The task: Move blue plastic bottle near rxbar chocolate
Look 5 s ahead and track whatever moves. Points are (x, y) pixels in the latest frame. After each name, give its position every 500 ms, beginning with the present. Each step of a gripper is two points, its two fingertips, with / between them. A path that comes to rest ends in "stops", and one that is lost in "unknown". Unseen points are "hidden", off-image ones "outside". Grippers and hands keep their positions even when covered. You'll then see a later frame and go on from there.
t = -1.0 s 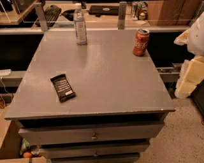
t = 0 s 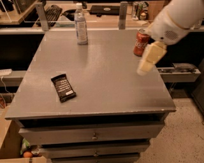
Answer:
clear plastic bottle with blue label: (80, 25) (80, 25) (80, 25) (80, 25) (80, 25) (80, 25) (80, 25) (80, 25) (80, 25) (77, 23) (74, 21)
robot gripper: (140, 73)/(143, 32) (114, 60)/(122, 25) (110, 57)/(119, 24) (99, 47)/(109, 17) (88, 40)/(99, 14) (78, 35)/(90, 12) (70, 32)/(81, 12) (69, 29)/(77, 15) (70, 25)/(74, 19) (67, 24)/(72, 17) (63, 22)/(68, 14)

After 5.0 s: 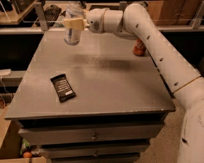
clear plastic bottle with blue label: (74, 21) (70, 25) (67, 32) (65, 40) (67, 47) (72, 52) (74, 57) stops
robot gripper: (63, 22)/(68, 14) (59, 25)/(65, 16) (56, 33)/(62, 23) (54, 43)/(59, 32) (56, 51)/(62, 38) (61, 58)/(66, 44) (64, 62)/(69, 47) (66, 67)/(72, 46) (70, 76)/(80, 42) (92, 55)/(102, 23) (115, 34)/(125, 3)

